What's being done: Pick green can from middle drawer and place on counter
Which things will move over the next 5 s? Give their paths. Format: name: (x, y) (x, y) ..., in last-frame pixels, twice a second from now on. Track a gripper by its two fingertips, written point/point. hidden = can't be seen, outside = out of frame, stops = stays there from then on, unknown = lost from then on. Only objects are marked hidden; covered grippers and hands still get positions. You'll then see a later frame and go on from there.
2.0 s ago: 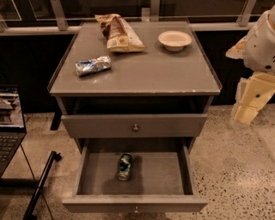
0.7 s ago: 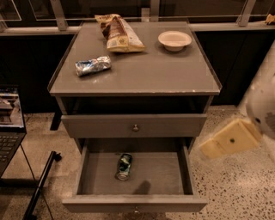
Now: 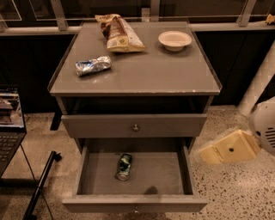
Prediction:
robot gripper with yellow fingers: (195, 157)/(260, 125) (181, 152)/(247, 133) (156, 144)/(214, 138) (139, 140)/(189, 142) (138, 140)/(188, 144) (139, 141)/(186, 145) (139, 142)/(185, 147) (132, 144)/(176, 148) (121, 147)/(162, 153) (121, 150)/(159, 154) (121, 152)/(157, 155)

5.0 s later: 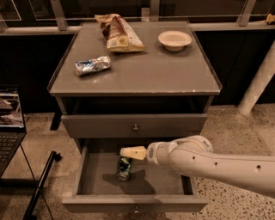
robot gripper with yellow fingers: (121, 152)/(157, 155) (120, 151)/(155, 154) (118, 147)/(152, 153) (117, 147)/(149, 152) (116, 147)/(148, 152) (117, 147)/(148, 154) (114, 149)/(145, 156) (112, 152)/(143, 159) (107, 152)/(139, 161) (104, 153)/(137, 163) (104, 155)/(138, 165)

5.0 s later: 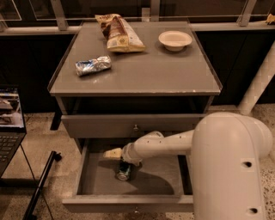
green can: (125, 167) (125, 167) (125, 167) (133, 170) (136, 171) (134, 172) (131, 172) (134, 174) (134, 179) (131, 178) (128, 177)
robot gripper with yellow fingers: (104, 155)/(138, 165) (109, 158)/(143, 167) (114, 159)/(147, 168) (123, 163)/(147, 169) (127, 164)/(146, 169) (127, 163)/(145, 168) (125, 162)/(140, 167) (127, 164)/(142, 167) (127, 168)/(142, 169) (124, 168)/(140, 169) (120, 168)/(137, 167)

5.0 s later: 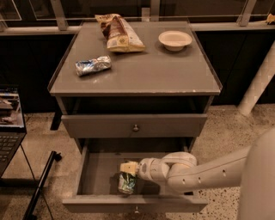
green can: (128, 177) (126, 173) (124, 165) (123, 161) (123, 140) (123, 113) (126, 82) (136, 68) (139, 65) (140, 60) (136, 53)
robot gripper with yellow fingers: (120, 168)/(137, 167) (117, 163)/(135, 161) (113, 155)/(134, 151) (113, 151)/(133, 147) (110, 131)/(133, 125) (109, 104)/(134, 96) (110, 71)/(139, 63) (120, 56)/(151, 48) (124, 53)/(156, 46) (125, 48)/(156, 42) (122, 43)/(150, 37)

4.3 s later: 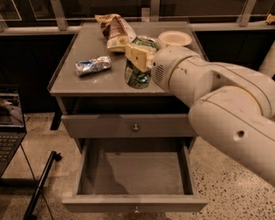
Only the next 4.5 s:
green can: (141, 62) (138, 56) (134, 49) (133, 44) (135, 47) (135, 52) (135, 54) (135, 54) (136, 59) (137, 63)
robot gripper with yellow fingers: (126, 50)/(158, 44) (123, 45)/(152, 39) (121, 39)/(146, 34) (120, 36)/(143, 32) (121, 38)/(145, 35) (122, 43)/(145, 40) (123, 46)/(145, 43) (123, 46)/(145, 43) (116, 48)/(151, 43) (111, 50)/(156, 43)

